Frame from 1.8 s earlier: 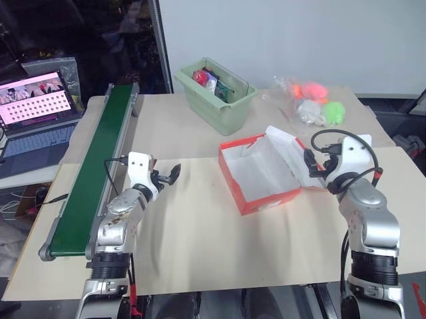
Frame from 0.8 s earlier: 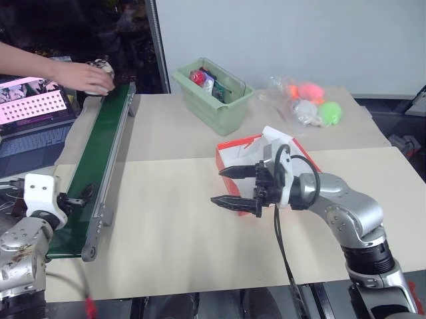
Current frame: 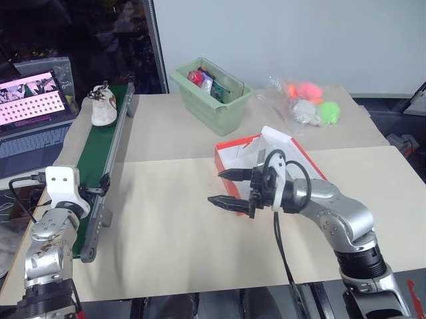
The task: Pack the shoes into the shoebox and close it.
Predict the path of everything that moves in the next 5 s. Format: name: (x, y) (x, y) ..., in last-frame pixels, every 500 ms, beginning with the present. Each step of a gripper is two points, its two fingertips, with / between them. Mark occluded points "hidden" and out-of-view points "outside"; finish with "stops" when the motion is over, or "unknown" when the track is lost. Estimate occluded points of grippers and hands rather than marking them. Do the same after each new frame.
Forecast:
white sneaker with brown laces: (103, 106) (97, 125) (84, 151) (81, 169) (82, 173) (116, 138) (162, 111) (196, 112) (200, 114) stops
left gripper: (75, 170)/(108, 173) (71, 163)/(102, 169) (61, 159)/(92, 166) (67, 173)/(89, 177) (69, 176)/(84, 180) (103, 146)/(114, 149) (148, 124)/(157, 126) (179, 126)/(189, 128) (182, 128)/(193, 130) (182, 126)/(192, 128) (182, 127)/(198, 132)
right gripper: (207, 199)/(217, 175) (206, 199)/(216, 175) (206, 199)/(216, 175) (206, 196)/(217, 172) (207, 193)/(219, 169) (205, 142)/(215, 137) (203, 110)/(211, 117) (201, 113)/(208, 121) (202, 113)/(206, 120) (209, 112)/(213, 118) (210, 114)/(214, 119)

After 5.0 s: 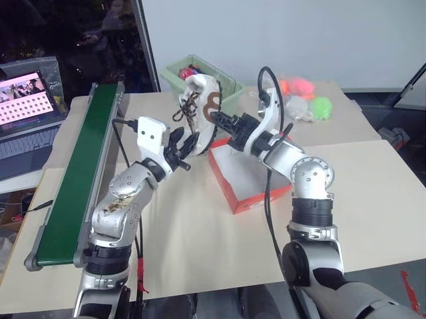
white sneaker with brown laces: (201, 114) (243, 110) (257, 152) (257, 169) stops
white sneaker with brown laces: hidden hidden hidden hidden hidden (77, 66) (87, 84) (87, 109) (84, 131) (79, 152) (83, 161)
left gripper: (182, 127)/(198, 132) (192, 156)/(202, 165) (204, 171)/(212, 183) (208, 177)/(216, 189) (171, 159)/(182, 167) (134, 142)/(148, 145) (99, 151)/(122, 154) (80, 165)/(106, 169) (72, 170)/(99, 175) (70, 170)/(98, 177) (73, 168)/(98, 173)
right gripper: (210, 114)/(214, 119) (251, 108)/(255, 112) (264, 147)/(268, 150) (262, 163)/(266, 165) (243, 152)/(252, 148) (225, 142)/(238, 130) (221, 167)/(233, 148) (212, 202)/(222, 175) (209, 215)/(217, 186) (208, 214)/(217, 185) (208, 206)/(218, 178)

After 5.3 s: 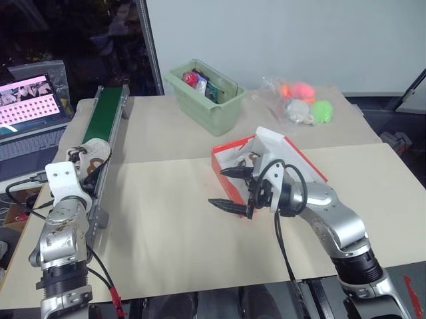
white sneaker with brown laces: (259, 171) (259, 171) (257, 171) (254, 171) (254, 171) (254, 171) (253, 170) stops
white sneaker with brown laces: (88, 163) (111, 140) (164, 121) (201, 127) (207, 126) (226, 107) (244, 123) (246, 159) (236, 178) (231, 183) (236, 184)
red shoebox with hinged lid: (262, 173) (262, 173) (259, 172) (256, 171) (256, 171) (256, 171) (256, 171) (255, 172) (252, 174) stops
left gripper: (79, 166)/(99, 169) (100, 152)/(117, 154) (146, 142)/(162, 143) (174, 149)/(196, 150) (179, 149)/(202, 151) (181, 145)/(206, 154) (186, 153)/(209, 171) (190, 165)/(212, 184) (193, 173)/(215, 193) (197, 173)/(218, 194) (201, 172)/(220, 194)
right gripper: (208, 200)/(220, 172) (209, 176)/(223, 158) (210, 136)/(223, 135) (207, 123)/(215, 132) (201, 121)/(209, 132) (220, 107)/(225, 113) (233, 126)/(239, 129) (235, 163)/(241, 164) (228, 182)/(234, 182) (221, 168)/(227, 166) (254, 166)/(259, 163)

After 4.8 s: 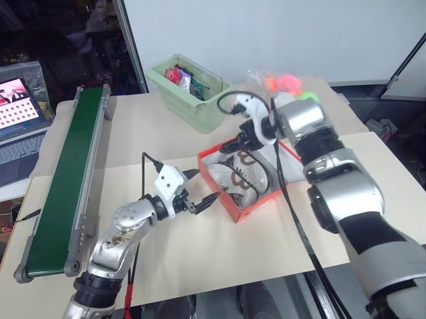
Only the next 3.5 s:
white sneaker with brown laces: (248, 171) (255, 172) (252, 173) (249, 171) (238, 163) hidden hidden hidden
red shoebox with hinged lid: (251, 175) (257, 177) (252, 177) (250, 175) (237, 164) (233, 165) (231, 170) (230, 171)
left gripper: (200, 170)/(220, 192) (203, 174)/(221, 197) (202, 171)/(219, 195) (200, 167)/(218, 192) (198, 166)/(217, 191) (191, 166)/(211, 190) (183, 166)/(205, 188) (179, 165)/(202, 187)
right gripper: (219, 150)/(224, 146) (308, 190)/(313, 189) (295, 200)/(297, 194) (297, 179)/(298, 182) (284, 149)/(284, 154) (261, 154)/(263, 158) (237, 167)/(242, 171) (228, 172)/(233, 176)

